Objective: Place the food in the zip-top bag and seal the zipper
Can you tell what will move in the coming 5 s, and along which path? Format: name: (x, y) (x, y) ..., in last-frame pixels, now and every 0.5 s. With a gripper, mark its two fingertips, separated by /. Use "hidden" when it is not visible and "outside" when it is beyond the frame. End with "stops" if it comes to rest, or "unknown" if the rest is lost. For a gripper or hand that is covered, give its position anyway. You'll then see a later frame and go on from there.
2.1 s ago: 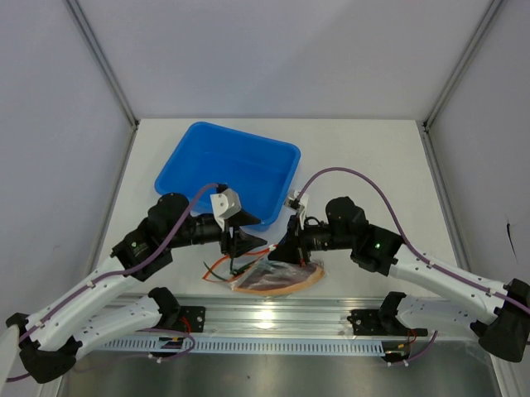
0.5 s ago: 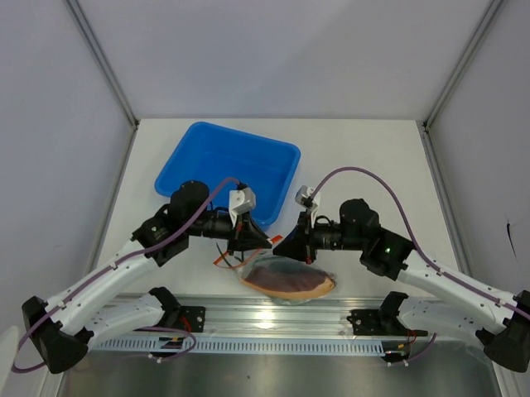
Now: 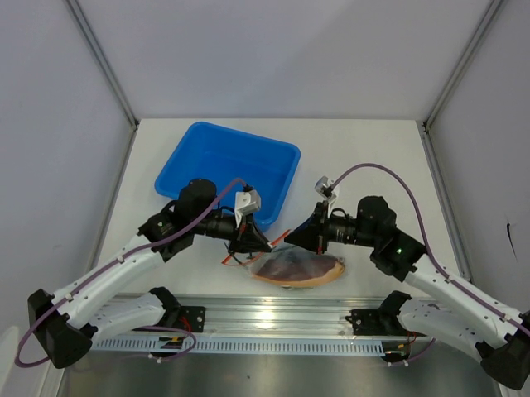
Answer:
clear zip-top bag with orange zipper, holding food: (290, 263) (265, 265) (261, 261) (260, 262) (268, 264) (272, 266) stops
robot's left gripper: (271, 248)/(271, 248) (266, 240)/(266, 240) (267, 239)/(267, 239) (268, 240)/(268, 240) (266, 232)/(268, 241) (227, 198)/(246, 222) (229, 214)/(247, 237) (235, 222)/(248, 247) (247, 230)/(255, 250) (251, 229)/(256, 240) (257, 227)/(260, 236)
robot's right gripper: (285, 237)/(285, 237) (284, 244)/(286, 239) (279, 250)/(282, 237) (273, 241)/(274, 234) (273, 244)/(273, 244) (275, 249)/(275, 249) stops

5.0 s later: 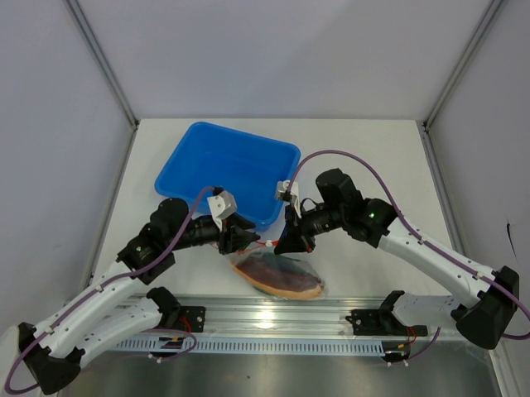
clear zip-top bag with orange zipper, holding food: (275, 269) (274, 269) (277, 268) (281, 266) (286, 266) (281, 268) (272, 269) (273, 269) (273, 271) (275, 271) (278, 269)
robot's left gripper: (256, 226)/(260, 235) (255, 236)/(255, 236) (259, 250)/(259, 250) (268, 258)/(268, 258) (279, 250)/(279, 251) (263, 230)/(270, 243) (237, 211)/(255, 237) (225, 208)/(246, 233) (260, 217)/(270, 248) (273, 239)/(273, 246) (273, 247)/(273, 253)

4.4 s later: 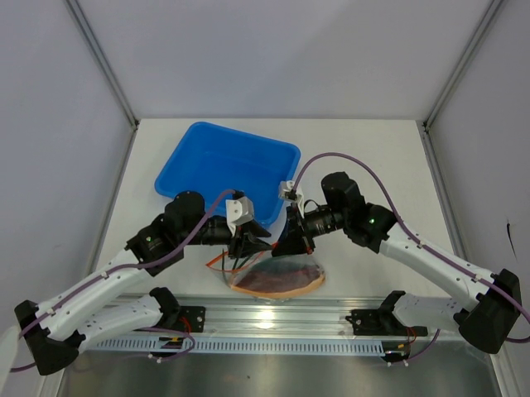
clear zip-top bag with orange zipper, holding food: (274, 271) (278, 269) (281, 267) (282, 265) (269, 265) (261, 265) stops
robot's left gripper: (271, 236)/(273, 246) (273, 246)/(273, 253) (272, 250)/(272, 250) (263, 248)/(263, 248) (260, 247)/(260, 247) (258, 248)/(258, 248) (259, 249)/(259, 249) (259, 248)/(259, 248) (258, 252)/(258, 252) (259, 249)/(259, 249) (259, 246)/(259, 246)
robot's right gripper: (271, 254)/(271, 254) (271, 253)/(271, 253) (272, 253)/(272, 253) (278, 243)/(278, 243) (273, 252)/(274, 243) (268, 251)/(268, 246) (266, 252)/(268, 238) (264, 246)/(265, 232) (264, 251)/(264, 242) (265, 256)/(266, 243) (270, 254)/(271, 243)

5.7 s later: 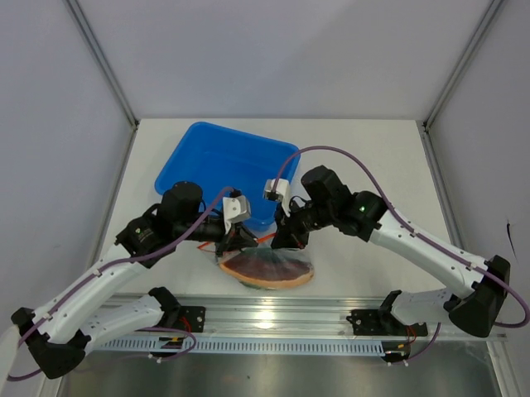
clear zip-top bag with orange zipper, holding food: (265, 262) (269, 263) (273, 266) (276, 269) (277, 272) (277, 272) (276, 273) (276, 273) (279, 269) (285, 266) (290, 266)
robot's left gripper: (258, 242)/(258, 242) (245, 210)/(257, 241) (226, 209)/(242, 232) (244, 223)/(249, 238) (247, 228)/(251, 244) (253, 234)/(254, 241) (256, 237)/(256, 237) (251, 234)/(251, 234) (250, 244)/(250, 244) (257, 252)/(257, 252) (267, 256)/(267, 256)
robot's right gripper: (272, 245)/(272, 245) (274, 246)/(274, 246) (274, 252)/(274, 252) (276, 255)/(276, 255) (276, 256)/(276, 256) (276, 256)/(276, 256) (276, 256)/(276, 256) (276, 257)/(276, 257) (276, 250)/(276, 250) (275, 250)/(275, 250) (273, 246)/(273, 246)

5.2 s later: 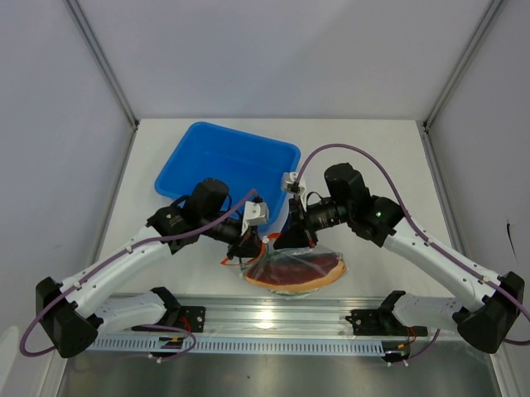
clear zip-top bag with orange zipper, holding food: (291, 266) (278, 266) (276, 266) (285, 270) (284, 272) (280, 273) (278, 274) (279, 279) (277, 281) (276, 276) (272, 265)
robot's left gripper: (268, 257)/(268, 257) (265, 260)/(265, 260) (268, 230)/(268, 232) (257, 223)/(264, 240) (249, 224)/(257, 246) (228, 211)/(244, 233) (250, 217)/(257, 247) (267, 231)/(267, 252) (268, 243)/(266, 256) (266, 250)/(266, 250) (256, 248)/(256, 248)
robot's right gripper: (274, 245)/(274, 245) (275, 244)/(275, 244) (275, 248)/(275, 248) (276, 251)/(276, 251) (277, 252)/(277, 252) (278, 251)/(278, 251) (279, 256)/(279, 256) (278, 261)/(278, 261) (278, 262)/(278, 262) (278, 259)/(278, 259) (290, 247)/(290, 247)

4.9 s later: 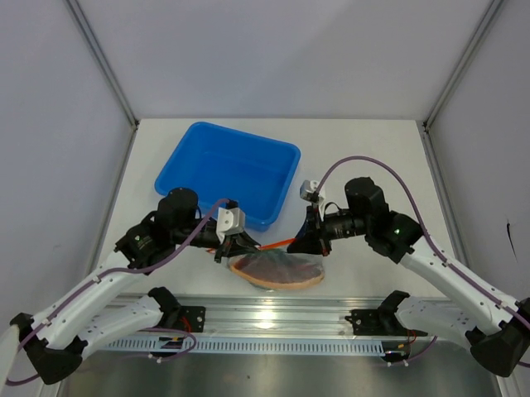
robot's left gripper: (260, 249)/(260, 249) (250, 248)/(250, 248) (253, 243)/(253, 243) (255, 244)/(255, 244) (254, 243)/(254, 245) (229, 205)/(241, 237) (248, 236)/(250, 247) (251, 245)/(251, 246) (249, 244)/(249, 244) (244, 240)/(244, 240) (243, 248)/(243, 248)
robot's right gripper: (287, 249)/(287, 249) (295, 247)/(295, 247) (277, 246)/(279, 229) (268, 251)/(268, 248) (269, 247)/(269, 247) (273, 252)/(273, 252) stops

